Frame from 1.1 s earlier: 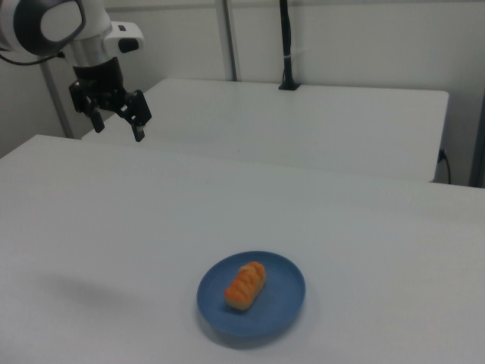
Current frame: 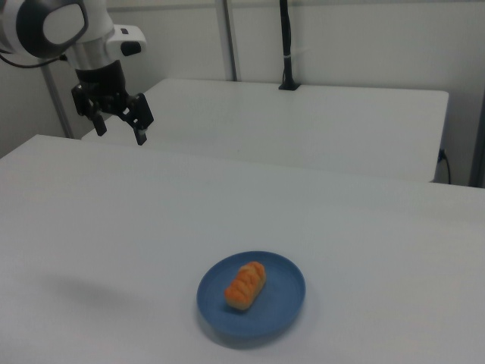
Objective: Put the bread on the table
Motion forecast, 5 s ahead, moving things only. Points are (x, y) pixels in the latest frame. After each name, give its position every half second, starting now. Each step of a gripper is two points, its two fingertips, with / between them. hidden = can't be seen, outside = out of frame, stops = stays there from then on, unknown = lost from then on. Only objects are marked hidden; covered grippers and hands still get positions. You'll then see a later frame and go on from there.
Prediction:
golden bread loaf: (246, 286) (246, 286) (246, 286) (246, 286) (246, 286) (246, 286) (249, 281) (259, 259) (268, 237) (281, 218) (301, 205)
gripper: (143, 143)/(107, 135) (157, 171)/(122, 163) (173, 198)/(136, 192) (219, 233)/(179, 225) (251, 261)/(213, 252) (270, 288)/(233, 278) (268, 294)/(239, 287) (258, 291)/(247, 288) (268, 266)/(257, 263) (286, 217)/(274, 214) (314, 197)/(302, 195)

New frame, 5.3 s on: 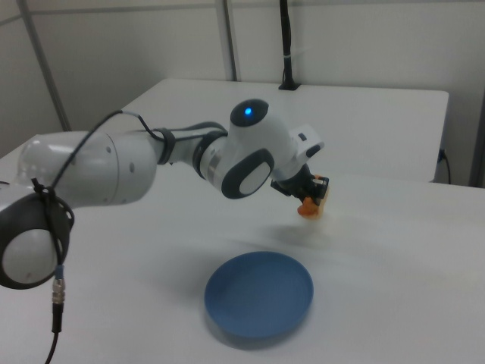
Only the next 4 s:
golden bread loaf: (314, 197) (313, 203) (313, 208) stops
gripper: (320, 203)/(308, 202) (321, 209)/(306, 209) (326, 200)/(297, 200) (325, 161)/(292, 159) (273, 138)/(238, 125) (183, 135)/(155, 113) (115, 145)/(88, 127) (128, 157)/(95, 146) (151, 157)/(117, 148)

